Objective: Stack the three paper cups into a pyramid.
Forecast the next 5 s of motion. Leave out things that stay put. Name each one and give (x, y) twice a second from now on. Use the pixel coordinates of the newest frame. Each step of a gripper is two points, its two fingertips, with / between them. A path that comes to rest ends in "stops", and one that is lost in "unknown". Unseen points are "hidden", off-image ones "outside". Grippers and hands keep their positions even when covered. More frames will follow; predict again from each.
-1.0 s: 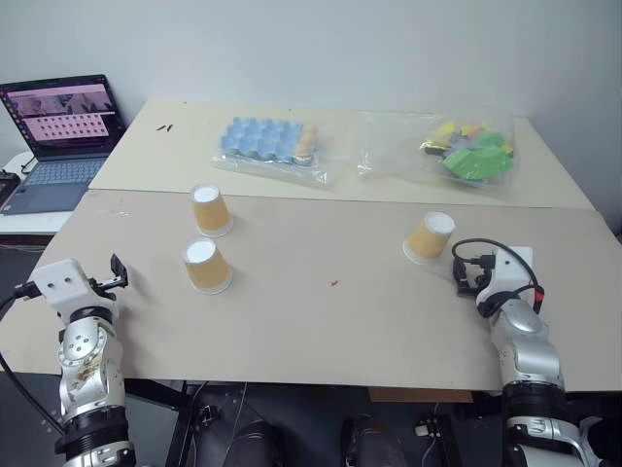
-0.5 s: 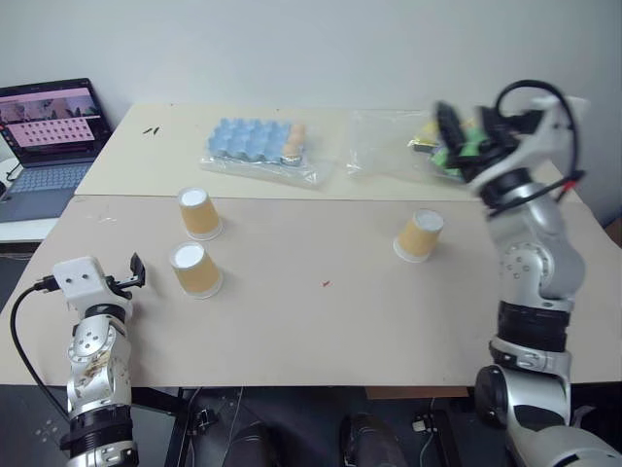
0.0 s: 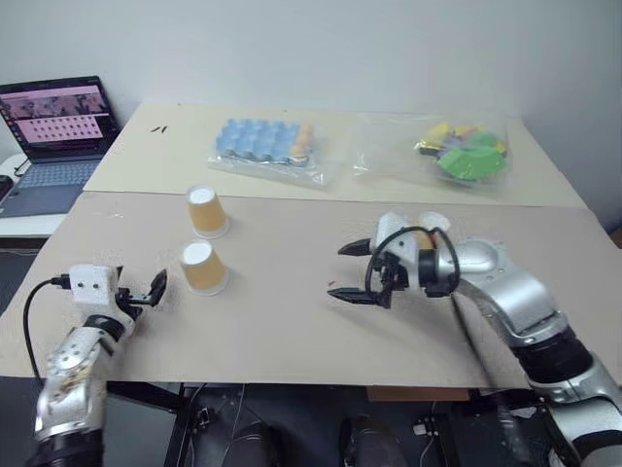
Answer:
tan paper cup: (203, 268) (213, 263) (216, 270) (228, 268) (291, 260) (321, 271) (321, 271) (325, 271) (321, 271) stops
tan paper cup: (207, 212) (219, 209) (209, 210) (210, 210) (215, 208) (211, 210) hidden (220, 208) (221, 203) (228, 194) (235, 184)
left gripper: (165, 270)/(121, 266) (198, 283)/(173, 253) (246, 271)/(226, 239) (255, 262)/(241, 239) (317, 256)/(305, 230) (350, 282)/(339, 246) (312, 186)/(281, 153) (224, 241)/(181, 239) (241, 209)/(203, 200) (248, 193)/(212, 179) (255, 177)/(221, 157)
right gripper: (327, 292)/(337, 252) (319, 273)/(333, 233) (324, 270)/(341, 233) (325, 261)/(345, 223) (332, 233)/(357, 194) (343, 222)/(372, 184) (352, 216)/(381, 187) (349, 218)/(377, 189) (349, 231)/(377, 200) (347, 247)/(371, 215) (344, 263)/(366, 231)

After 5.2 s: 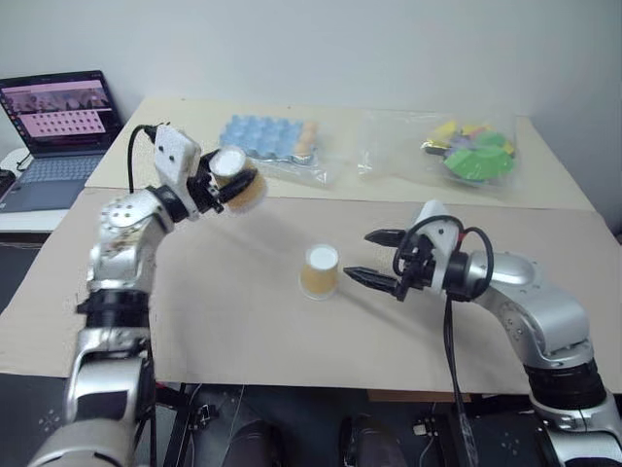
tan paper cup: (238, 180) (269, 243) (285, 271) stops
tan paper cup: hidden hidden hidden hidden (427, 238) (423, 238) (412, 223) (400, 207) (321, 219) (310, 236) (311, 236)
left gripper: (258, 170)/(224, 149) (287, 244)/(266, 214) (300, 276)/(288, 242) (291, 271)/(283, 232) (272, 259)/(263, 214) (279, 257)/(268, 212) (275, 266)/(264, 221) (270, 274)/(259, 230) (271, 276)/(259, 231) (272, 277)/(261, 233) (262, 272)/(248, 232)
right gripper: (343, 270)/(363, 237) (346, 268)/(368, 236) (349, 269)/(372, 237) (370, 274)/(395, 245) (432, 281)/(465, 264) (408, 237)/(440, 224) (397, 218)/(430, 204) (387, 199)/(420, 185) (311, 226)/(330, 185) (300, 244)/(314, 203) (315, 246)/(328, 202)

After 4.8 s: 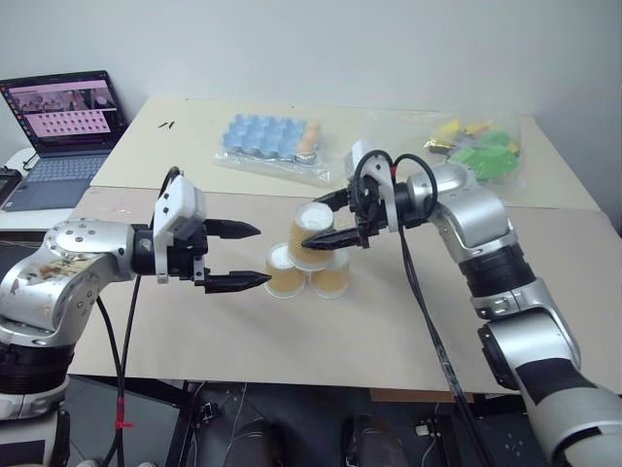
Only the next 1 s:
left gripper: (272, 277)/(261, 233) (231, 255)/(206, 231) (179, 228)/(136, 230)
right gripper: (300, 244)/(312, 201) (363, 238)/(386, 209) (442, 224)/(483, 219)

